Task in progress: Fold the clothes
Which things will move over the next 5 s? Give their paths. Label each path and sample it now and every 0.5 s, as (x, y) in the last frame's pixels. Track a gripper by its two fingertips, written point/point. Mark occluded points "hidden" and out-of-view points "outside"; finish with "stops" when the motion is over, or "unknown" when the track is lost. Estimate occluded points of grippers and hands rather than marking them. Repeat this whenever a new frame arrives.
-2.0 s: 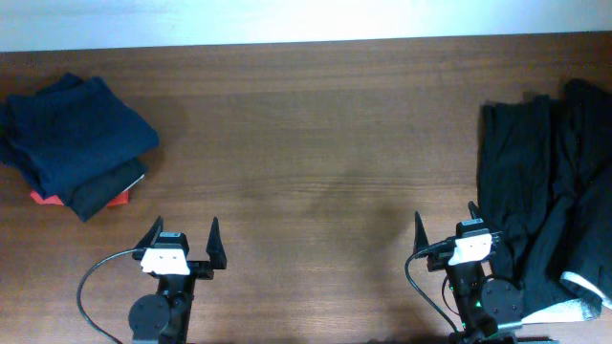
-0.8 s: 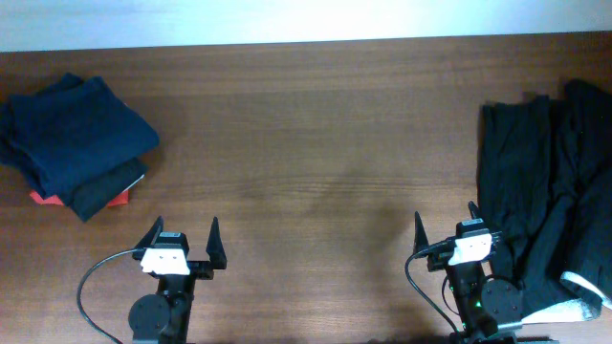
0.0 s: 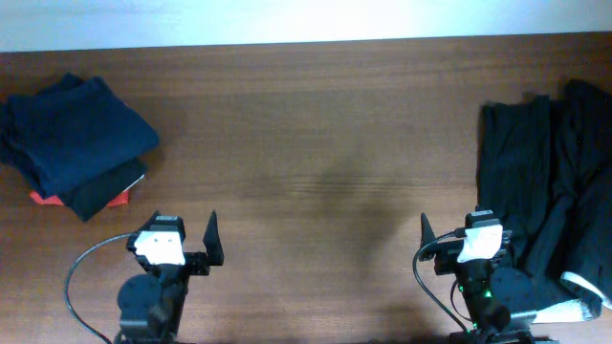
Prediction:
black shorts: (555, 203) (555, 203) (555, 203) (479, 189) (423, 179) (423, 179) (284, 161) (279, 161) (277, 161) (277, 161) (287, 164)
robot's left gripper: (161, 214)/(213, 215) (166, 189)/(217, 190) (167, 189)/(217, 189) (164, 174)/(216, 175) (208, 174)/(250, 178) (299, 235)/(325, 233) (163, 114)/(200, 96) (167, 224)/(210, 200) (194, 273)/(215, 245) (188, 261)/(196, 237) (201, 238)/(201, 238)
robot's right gripper: (424, 215)/(475, 207) (418, 183)/(465, 175) (478, 217)/(500, 225) (364, 159)/(364, 159) (435, 143)/(479, 157) (488, 163)/(532, 187) (488, 163)/(532, 187) (471, 175)/(512, 201) (381, 215)/(416, 239) (390, 211)/(412, 243) (430, 219)/(431, 219)

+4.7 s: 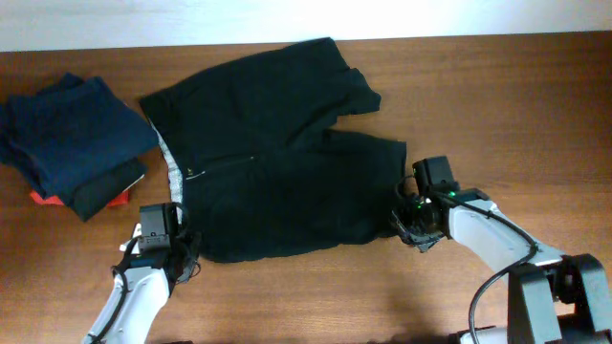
black shorts: (277, 161) (294, 166) (302, 163) (301, 149) (300, 149) (321, 172) (334, 182) (336, 183) (336, 182) (331, 160) (305, 150)
robot's left gripper: (190, 247)/(191, 244) (209, 241)/(209, 241) (191, 215)/(191, 215) (184, 177)/(187, 168) (178, 203)/(184, 185) (192, 204)/(192, 204) (196, 173)/(211, 162) (210, 166)/(226, 157) (226, 156)/(226, 156) (197, 132)/(197, 132) (161, 160)/(177, 136)
robot's right gripper: (394, 225)/(400, 234) (458, 208)/(458, 209) (413, 117)/(414, 117) (354, 81)/(378, 79) (388, 142)/(413, 144) (429, 206)/(430, 206) (422, 204)/(466, 219) (411, 141)/(447, 154) (425, 153)/(426, 153) (426, 91)/(426, 91) (371, 110)/(400, 113)

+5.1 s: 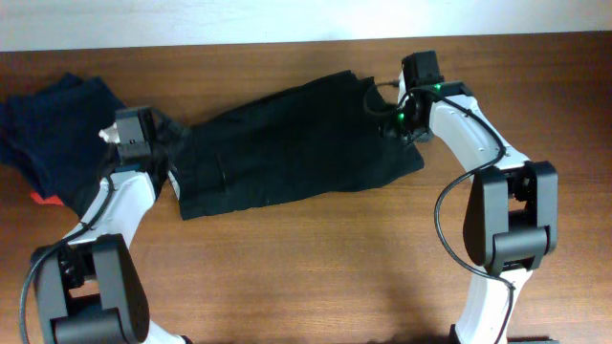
black shorts: (299, 149) (323, 160) (355, 168) (331, 161) (308, 177) (317, 188) (330, 195) (330, 195) (334, 197) (339, 198) (341, 199)
robot's left gripper: (156, 158)/(179, 124) (179, 195)/(212, 167) (227, 187)/(260, 171) (242, 154)/(242, 154) (265, 140)/(265, 140) (300, 161)/(300, 161) (285, 108)/(310, 104) (280, 157)/(302, 152) (264, 203)/(287, 196) (290, 138)/(312, 134) (287, 202)/(297, 200)
robot's right gripper: (381, 132)/(404, 134) (431, 193)/(431, 193) (462, 187)/(470, 189) (396, 170)/(400, 171) (268, 211)/(276, 207) (373, 207)/(384, 207) (444, 176)/(453, 178) (353, 225)/(363, 224) (406, 200)/(427, 205) (401, 188)/(425, 194) (392, 196)/(420, 202)

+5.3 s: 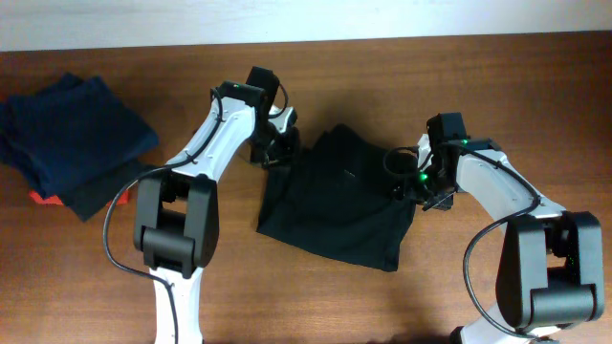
black shorts: (339, 200) (341, 200) (344, 202) (339, 216) (334, 232) (336, 235) (337, 208) (325, 174) (317, 179) (317, 183) (320, 185)
robot's left gripper: (291, 169)/(304, 167) (302, 167)/(315, 167) (313, 179)/(321, 180) (315, 186)/(315, 186) (294, 229)/(294, 229) (284, 260)/(284, 260) (308, 175)/(310, 175) (290, 159)/(292, 159) (268, 193)/(268, 193) (281, 155)/(282, 155) (275, 179)/(278, 179)
robot's right gripper: (392, 196)/(420, 202) (393, 198)/(419, 204) (426, 205)/(448, 212) (409, 211)/(431, 218) (398, 215)/(422, 215) (415, 207)/(438, 210) (402, 194)/(424, 197) (389, 178)/(412, 177) (399, 177)/(422, 177) (380, 165)/(405, 162) (379, 172)/(389, 170)

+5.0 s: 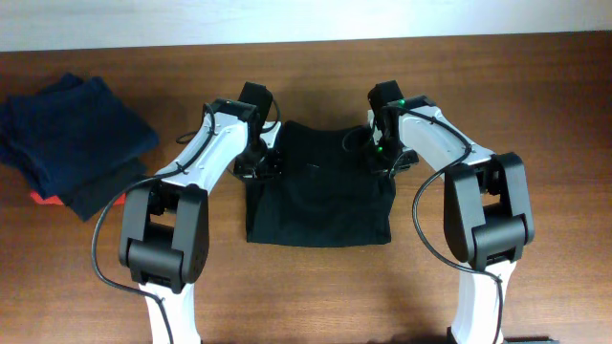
black shorts: (320, 185) (325, 186) (329, 186) (332, 191) (346, 209) (349, 209) (348, 205) (348, 205) (336, 208) (352, 209) (137, 88)
robot's left gripper: (275, 180)/(278, 179) (278, 184)/(282, 183) (280, 157)/(293, 156) (286, 158)/(293, 157) (285, 198)/(285, 198) (286, 203)/(297, 202) (262, 174)/(293, 169) (284, 205)/(309, 200) (265, 212)/(297, 201) (299, 203)/(316, 203) (156, 79)/(156, 79)
robot's right gripper: (379, 172)/(389, 170) (390, 170)/(390, 170) (391, 170)/(391, 170) (392, 170)/(392, 170) (399, 172)/(399, 172) (400, 185)/(410, 184) (410, 166)/(451, 175) (380, 203)/(407, 212) (369, 209)/(398, 213) (371, 210)/(402, 214) (418, 204)/(450, 220)

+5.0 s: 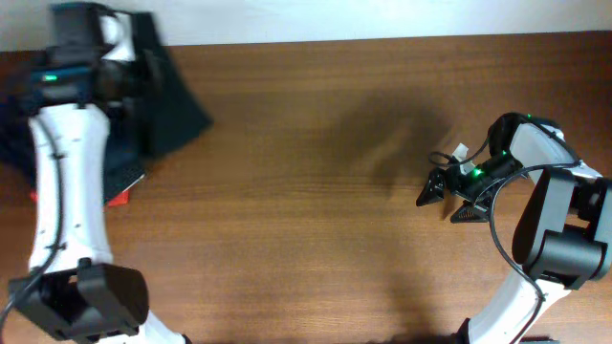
black shorts: (137, 88) (95, 126) (80, 137) stops
robot's left gripper: (156, 79)/(156, 79) (20, 123)/(28, 117) (101, 106)/(140, 81) (166, 180)/(216, 170) (152, 234)/(205, 225) (153, 244)/(205, 234) (153, 244)/(206, 234) (153, 244)/(206, 235) (154, 244)/(207, 235) (153, 235)/(203, 228) (154, 223)/(203, 216)
robot's right gripper: (418, 204)/(450, 220) (418, 204)/(450, 220) (420, 207)/(455, 224) (435, 177)/(481, 188) (452, 213)/(504, 220) (453, 216)/(506, 222) (429, 205)/(482, 196) (422, 212)/(472, 204) stops

